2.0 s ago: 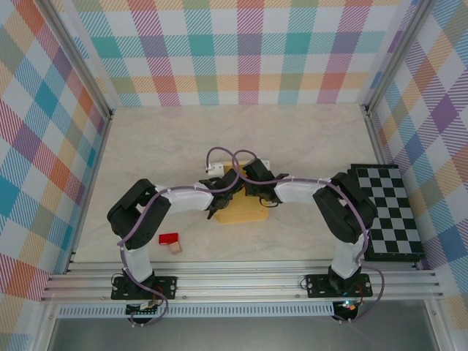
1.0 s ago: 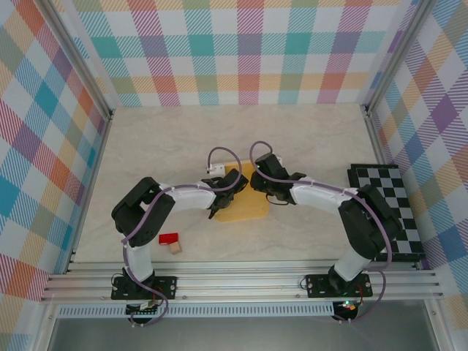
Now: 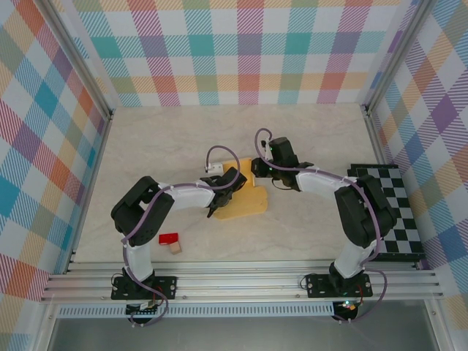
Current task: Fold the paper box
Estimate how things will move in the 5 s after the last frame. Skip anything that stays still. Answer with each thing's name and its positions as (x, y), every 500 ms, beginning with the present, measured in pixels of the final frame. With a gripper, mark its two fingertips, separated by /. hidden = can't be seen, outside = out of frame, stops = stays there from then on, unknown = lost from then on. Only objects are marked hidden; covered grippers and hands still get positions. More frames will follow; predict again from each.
robot's left gripper: (213, 188)/(215, 187) (212, 187)/(214, 187) (215, 186)/(217, 186) (217, 183)/(219, 183) (216, 183)/(221, 183) (213, 178)/(225, 178) (197, 174)/(210, 172) (207, 177)/(217, 173) (215, 176)/(221, 173) (218, 173)/(221, 171) (218, 170)/(221, 168)
robot's right gripper: (252, 166)/(254, 166) (250, 165)/(253, 165) (264, 156)/(270, 157) (256, 165)/(261, 167) (258, 171)/(260, 172) stops

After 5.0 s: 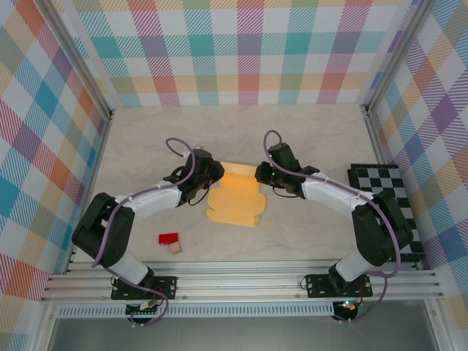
yellow paper box: (237, 195) (238, 195) (238, 194) (238, 194) (238, 192) (235, 183) (227, 177) (230, 189) (233, 200) (234, 203) (235, 205)
robot's left gripper: (218, 170)/(221, 168) (191, 186)/(203, 179) (201, 218)/(212, 213) (208, 221)/(218, 215) (217, 215)/(223, 211) (215, 199)/(216, 199) (201, 168)/(202, 168) (213, 177)/(213, 178) (216, 182)/(216, 182) (217, 183)/(218, 184) (219, 188)/(219, 188)
robot's right gripper: (258, 173)/(261, 174) (262, 174)/(265, 175) (263, 174)/(266, 176) (264, 174)/(267, 176) (264, 175)/(267, 176) (267, 175)/(273, 178) (283, 145)/(292, 145) (248, 168)/(250, 158) (239, 183)/(238, 174) (241, 179)/(241, 169) (249, 162)/(250, 152)

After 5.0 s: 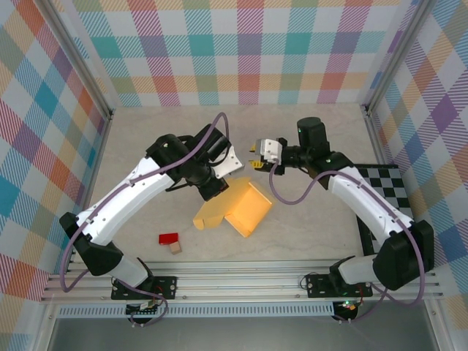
yellow paper box: (235, 205) (238, 208) (238, 206) (240, 208) (243, 205) (245, 203) (245, 199) (241, 195) stops
robot's left gripper: (219, 187)/(219, 188) (221, 185)/(221, 186) (225, 187)/(225, 188) (227, 187)/(227, 188) (228, 187)/(229, 187) (203, 168)/(215, 180) (159, 174)/(186, 163) (191, 168)/(213, 155) (213, 166)/(236, 156) (218, 179)/(240, 170) (221, 177)/(245, 171)
robot's right gripper: (250, 162)/(250, 152) (245, 181)/(243, 171) (242, 188)/(239, 177) (243, 192)/(240, 181) (242, 192)/(241, 188) (246, 186)/(246, 186) (250, 184)/(250, 184) (248, 180)/(248, 180) (248, 182)/(248, 182) (248, 186)/(248, 186) (250, 187)/(250, 186)

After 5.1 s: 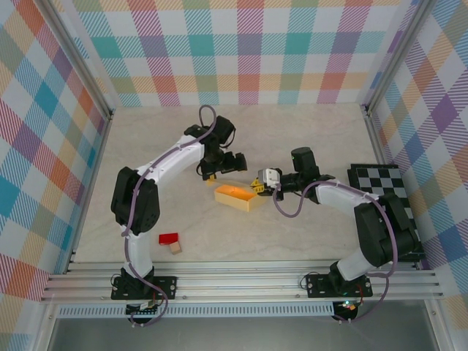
yellow paper box: (237, 195) (235, 201) (235, 203) (235, 204) (235, 204) (234, 203) (234, 202) (233, 204) (231, 208) (225, 210) (220, 212)
robot's left gripper: (216, 177)/(240, 171) (208, 173)/(233, 170) (215, 180)/(240, 175) (209, 178)/(234, 172) (212, 181)/(237, 175) (212, 184)/(237, 178) (220, 188)/(245, 179) (220, 192)/(238, 186) (213, 199)/(231, 198) (202, 201)/(222, 202) (193, 207)/(215, 205)
robot's right gripper: (252, 189)/(252, 187) (259, 199)/(259, 193) (258, 201)/(258, 196) (260, 204)/(260, 197) (259, 205)/(259, 195) (257, 204)/(258, 193) (252, 201)/(254, 194) (253, 202)/(253, 196) (253, 212)/(252, 206) (254, 212)/(254, 205) (245, 196)/(255, 193)

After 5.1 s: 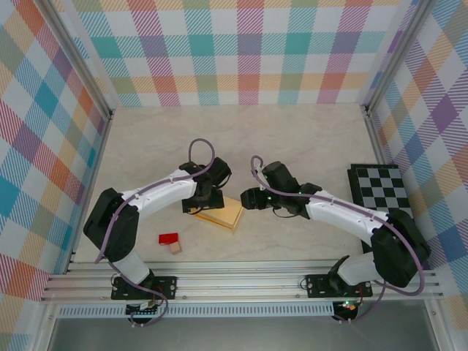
yellow paper box: (219, 212) (218, 212) (217, 213) (218, 210) (221, 201) (225, 197) (227, 195) stops
robot's left gripper: (192, 208)/(215, 205) (192, 210)/(214, 206) (180, 209)/(206, 205) (184, 221)/(203, 217) (192, 212)/(209, 207) (196, 209)/(212, 204) (201, 210)/(215, 203) (203, 210)/(215, 204) (204, 210)/(215, 204) (204, 215)/(214, 209) (201, 214)/(212, 209)
robot's right gripper: (243, 199)/(254, 196) (236, 214)/(248, 214) (238, 214)/(251, 214) (238, 207)/(249, 206) (242, 190)/(253, 189) (245, 186)/(256, 187) (242, 202)/(252, 205) (237, 206)/(246, 210) (239, 207)/(245, 210) (244, 207)/(252, 210) (245, 201)/(254, 203)

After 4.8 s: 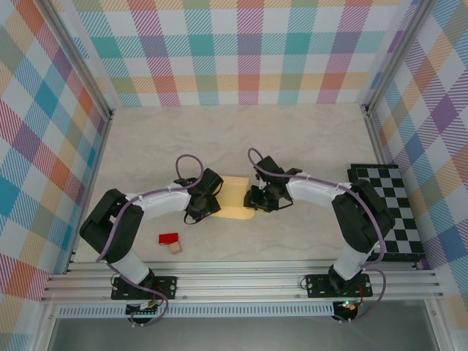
yellow paper box: (229, 197) (228, 192) (229, 188) (232, 187) stops
robot's left gripper: (203, 215)/(213, 209) (199, 208)/(211, 204) (198, 201)/(211, 197) (206, 194)/(217, 192) (205, 200)/(216, 198) (211, 197)/(216, 196) (209, 195)/(214, 194) (208, 194)/(214, 193) (208, 194)/(213, 193) (205, 191)/(214, 188) (206, 191)/(218, 184)
robot's right gripper: (247, 206)/(255, 208) (238, 181)/(247, 183) (243, 185)/(253, 185) (246, 182)/(256, 182) (247, 180)/(257, 180) (249, 179)/(258, 179) (249, 179)/(258, 179) (251, 177)/(261, 179) (248, 193)/(257, 196) stops

